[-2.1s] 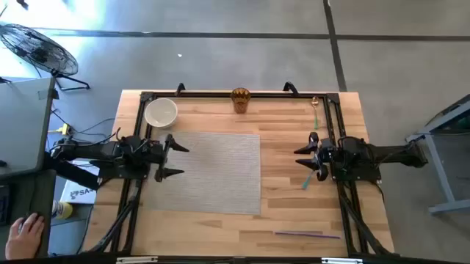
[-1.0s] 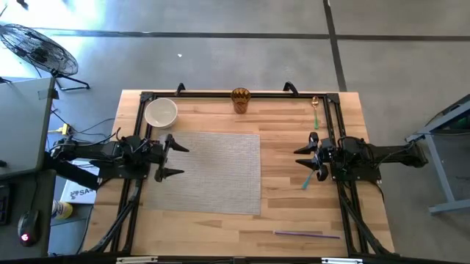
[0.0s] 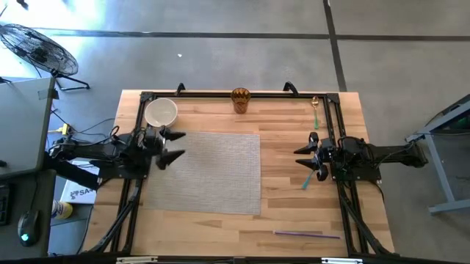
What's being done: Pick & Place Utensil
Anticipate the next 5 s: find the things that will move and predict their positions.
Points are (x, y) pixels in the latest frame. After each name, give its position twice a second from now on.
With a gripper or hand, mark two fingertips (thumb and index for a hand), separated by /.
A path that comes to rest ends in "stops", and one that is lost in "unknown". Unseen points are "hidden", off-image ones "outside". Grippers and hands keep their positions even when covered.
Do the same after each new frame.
white bowl: (161, 114) (161, 114) (161, 114) (161, 114) (161, 114) (161, 114) (161, 114) (161, 114) (161, 114) (161, 114) (172, 126)
robot's left gripper: (187, 135)/(186, 151) (185, 123)/(195, 134) (183, 118)/(197, 130) (166, 114)/(182, 126) (161, 114)/(177, 122) (162, 116)/(177, 126) (167, 119)/(177, 125) (170, 121)/(177, 126) (170, 120)/(176, 125) (172, 122)/(173, 123) (179, 126)/(179, 126)

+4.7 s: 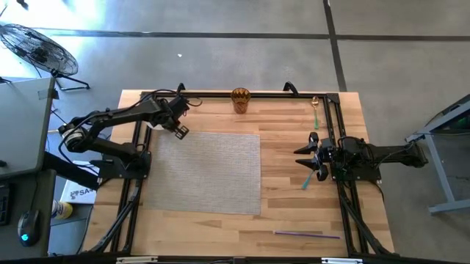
white bowl: (162, 114) (178, 134) (195, 153) (202, 161) (200, 162) stops
robot's left gripper: (174, 123)/(174, 124) (188, 136)/(188, 136) (199, 169)/(199, 169) (203, 177)/(203, 177) (202, 177)/(202, 177) (200, 179)/(200, 179) (200, 173)/(201, 185) (216, 149)/(221, 167) (232, 130)/(241, 147) (236, 118)/(247, 131) (244, 98)/(252, 112)

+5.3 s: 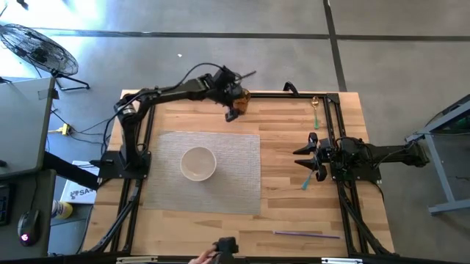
amber cup: (240, 100) (240, 100) (240, 100) (240, 100) (239, 100) (234, 99) (224, 100) (219, 102) stops
human hand: (212, 257)/(215, 247) (218, 250)/(218, 242) (219, 248)/(217, 240) (216, 245)/(215, 238) (213, 245)/(213, 238) (208, 250)/(208, 244) (199, 259)/(199, 253) (189, 262)/(191, 255) (189, 259)/(193, 250) (185, 258)/(189, 247) outside
robot's left gripper: (241, 98)/(244, 113) (244, 92)/(244, 105) (240, 98)/(240, 107) (239, 98)/(239, 105) (237, 99)/(237, 103) (233, 103)/(233, 103) (226, 106)/(226, 106) (218, 106)/(218, 107) (219, 107)/(220, 109) (221, 97)/(223, 106) (206, 97)/(210, 107)

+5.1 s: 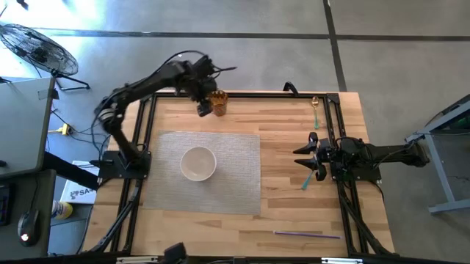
amber cup: (218, 103) (218, 103) (218, 103) (218, 103) (218, 103) (218, 103) (218, 103) (220, 104) (226, 104) (229, 105) (231, 106)
human hand: outside outside outside outside outside outside (175, 262)/(174, 255) (186, 261)/(183, 252) (194, 260)/(191, 250) (198, 260)/(195, 250) (199, 261)/(196, 251)
robot's left gripper: (205, 98)/(209, 108) (199, 113)/(205, 123) (201, 107)/(209, 119) (203, 109)/(211, 120) (201, 101)/(210, 112) (206, 107)/(215, 118) (210, 101)/(219, 113) (216, 100)/(225, 113) (223, 98)/(232, 111) (227, 101)/(235, 114) (227, 101)/(235, 114)

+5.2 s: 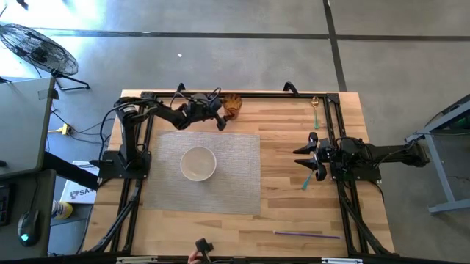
amber cup: (232, 106) (235, 109) (242, 120) (250, 131) (250, 136) stops
robot's left gripper: (228, 101)/(235, 114) (232, 104)/(237, 117) (240, 121)/(241, 136) (247, 126)/(247, 141) (250, 131)/(250, 146) (247, 133)/(246, 149) (238, 129)/(239, 146) (222, 116)/(227, 133) (221, 118)/(226, 135) (216, 116)/(221, 134) (208, 107)/(215, 123)
robot's right gripper: (294, 161)/(293, 153) (294, 161)/(293, 153) (294, 161)/(293, 153) (294, 161)/(293, 153) (294, 161)/(293, 153) (294, 161)/(293, 153) (294, 161)/(293, 153) (294, 161)/(293, 153) (294, 161)/(293, 153) (294, 161)/(293, 153) (304, 142)/(303, 134)

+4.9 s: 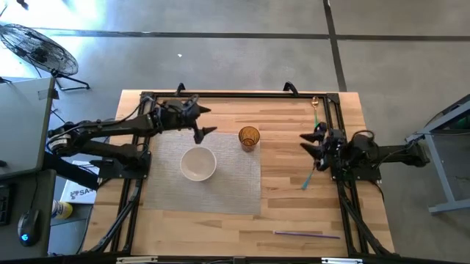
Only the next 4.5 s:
robot's left gripper: (212, 110)/(218, 127) (202, 98)/(211, 112) stops
robot's right gripper: (301, 144)/(300, 136) (306, 123)/(309, 117) (292, 119)/(297, 114) (296, 115)/(303, 112) (306, 111)/(316, 110) (307, 108)/(317, 111) (306, 115)/(315, 118) (303, 119)/(312, 121) (308, 116)/(317, 119) (304, 121)/(314, 124)

